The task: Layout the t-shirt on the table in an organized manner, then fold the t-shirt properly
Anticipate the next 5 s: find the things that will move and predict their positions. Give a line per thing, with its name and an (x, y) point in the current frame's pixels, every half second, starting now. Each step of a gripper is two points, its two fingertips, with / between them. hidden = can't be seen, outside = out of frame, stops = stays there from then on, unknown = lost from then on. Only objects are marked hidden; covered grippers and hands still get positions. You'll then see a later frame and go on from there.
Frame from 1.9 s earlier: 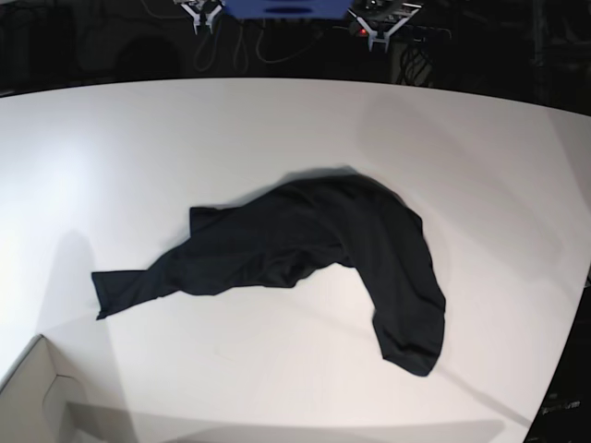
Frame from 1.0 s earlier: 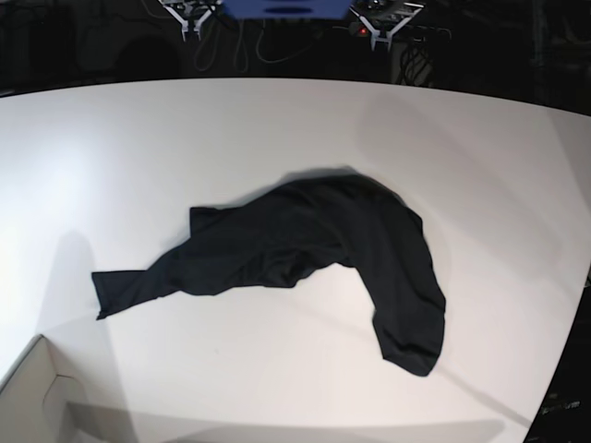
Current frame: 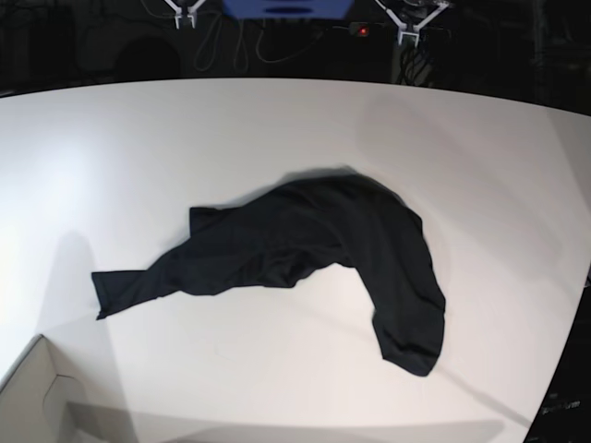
black t-shirt: (312, 254) (312, 254) (312, 254) (312, 254) (312, 254) (312, 254) (312, 254) (312, 254) (312, 254) (309, 252) (298, 243)
robot's left gripper: (398, 11)/(397, 11) (424, 12)/(424, 12) (429, 45)/(429, 45) (456, 90)/(456, 90) (455, 113)/(455, 113) (471, 126)/(440, 123) (471, 120)/(440, 117) (474, 121)/(444, 120) (472, 124)/(442, 123) (472, 126)/(442, 125) (496, 154)/(465, 155)
robot's right gripper: outside outside (138, 35)/(137, 35) (140, 105)/(139, 105) (162, 148)/(144, 148) (210, 207)/(177, 212) (210, 246)/(174, 255) (203, 257)/(170, 267) (191, 244)/(185, 245) (194, 251)/(192, 252) (175, 168)/(173, 168)

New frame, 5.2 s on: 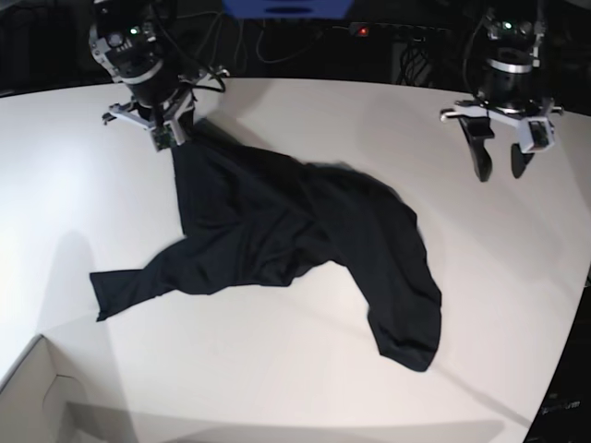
black t-shirt: (294, 240) (294, 240) (294, 240) (294, 239) (293, 238) (313, 226) (324, 218) (326, 215) (327, 213) stops
robot's left gripper: (507, 173)/(477, 175) (478, 292)/(446, 295) (407, 319)/(379, 320) (386, 306)/(360, 304) (397, 309)/(397, 309) (508, 281)/(507, 282) (524, 158)/(524, 159) (545, 165)/(534, 181) (515, 241)/(501, 257) (486, 237)/(467, 251) (459, 247)/(458, 248)
robot's right gripper: (184, 139)/(182, 139) (186, 140)/(185, 141) (191, 139)/(181, 142) (197, 140)/(182, 144) (196, 151)/(181, 155) (197, 155)/(182, 159) (223, 144)/(208, 148) (227, 142)/(213, 147) (227, 138)/(213, 143) stops

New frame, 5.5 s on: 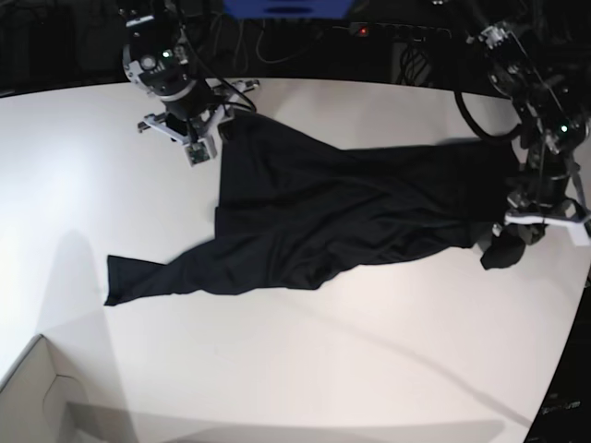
black t-shirt: (330, 211) (344, 203) (353, 198) (353, 198) (353, 198) (353, 198) (353, 198) (353, 198) (355, 200) (351, 236) (340, 288)
robot's left gripper: (525, 244)/(525, 244) outside (586, 140)/(585, 142) (589, 136)/(583, 151) (583, 136)/(575, 151) (570, 127)/(563, 142) (575, 136)/(567, 151) (559, 154)/(559, 155) (587, 177)/(586, 177) outside outside
robot's right gripper: (225, 138)/(211, 143) (227, 139)/(213, 144) (228, 140)/(213, 144) (260, 145)/(245, 151) (278, 123)/(251, 136) (277, 127)/(250, 140) (276, 127)/(251, 140) (276, 126)/(252, 138) (246, 131)/(244, 132) (184, 204)/(182, 205) (118, 335)/(116, 335)

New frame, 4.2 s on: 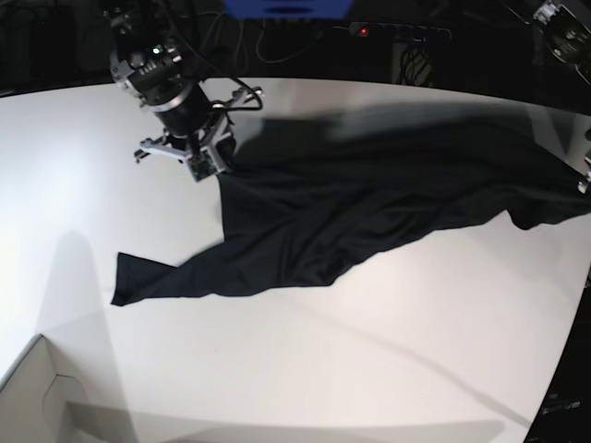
black t-shirt: (358, 205) (347, 257) (337, 322) (347, 374) (363, 367) (348, 349) (334, 334) (323, 331) (318, 330) stops
robot's left gripper: outside outside outside outside outside outside outside (533, 397)/(512, 413) (544, 306)/(520, 324) (477, 246)/(452, 261) (450, 246)/(420, 254)
robot's right gripper: (230, 168)/(228, 169) (151, 243)/(149, 243) (102, 393)/(99, 393) outside outside outside outside (130, 413)/(115, 412) (128, 355)/(105, 356) (144, 283)/(114, 284) (143, 218)/(113, 220)

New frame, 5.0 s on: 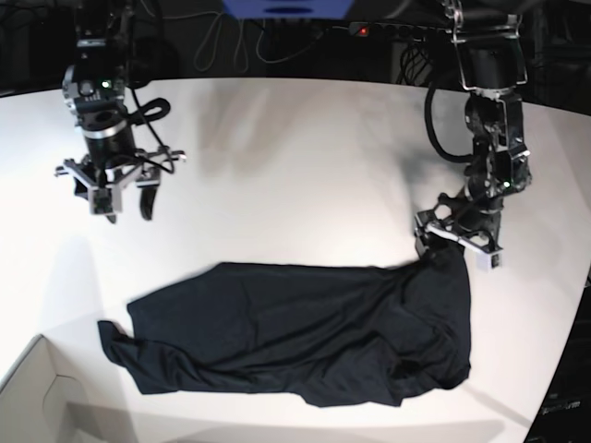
black t-shirt: (316, 330) (316, 330) (299, 325) (289, 320) (299, 315) (296, 319) (293, 322) (292, 325) (293, 324) (297, 318) (297, 294)
robot's left gripper: (450, 246)/(420, 254) (464, 247)/(436, 259) (447, 251)/(446, 252) (460, 325)/(459, 326) (465, 365)/(463, 366) (467, 390)/(447, 408) (461, 282)/(426, 295) (432, 256)/(392, 261) (419, 252)/(389, 256) (401, 241)/(399, 241) (279, 165)/(277, 164)
robot's right gripper: (143, 218)/(113, 220) (136, 199)/(106, 199) (137, 193)/(107, 193) (188, 181)/(157, 185) (223, 175)/(192, 182) (224, 167)/(193, 174) (226, 171)/(195, 178) (220, 165)/(189, 173) (206, 155)/(176, 162) (180, 157)/(150, 162) (97, 163)/(69, 162)

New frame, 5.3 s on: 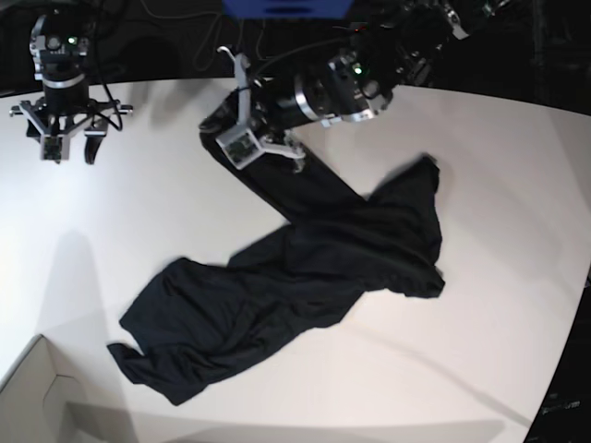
black t-shirt: (292, 268) (282, 258) stops
robot's left gripper: (207, 125)/(205, 122) (227, 127)/(219, 111) (340, 214)/(294, 186) (355, 206)/(312, 189) (326, 211)/(305, 203) (351, 244)/(351, 244) (514, 204)/(496, 205) (565, 162)/(546, 168) (564, 157)/(545, 164) (566, 166)/(547, 173) (563, 165)/(545, 172)
robot's right gripper: (86, 160)/(58, 158) (87, 163)/(59, 161) (118, 177)/(89, 178) (136, 176)/(106, 182) (135, 174)/(106, 179) (136, 174)/(106, 179) (231, 172)/(198, 198) (305, 178)/(282, 206) (300, 196)/(279, 219) (290, 218)/(289, 220) (303, 230)/(302, 231)

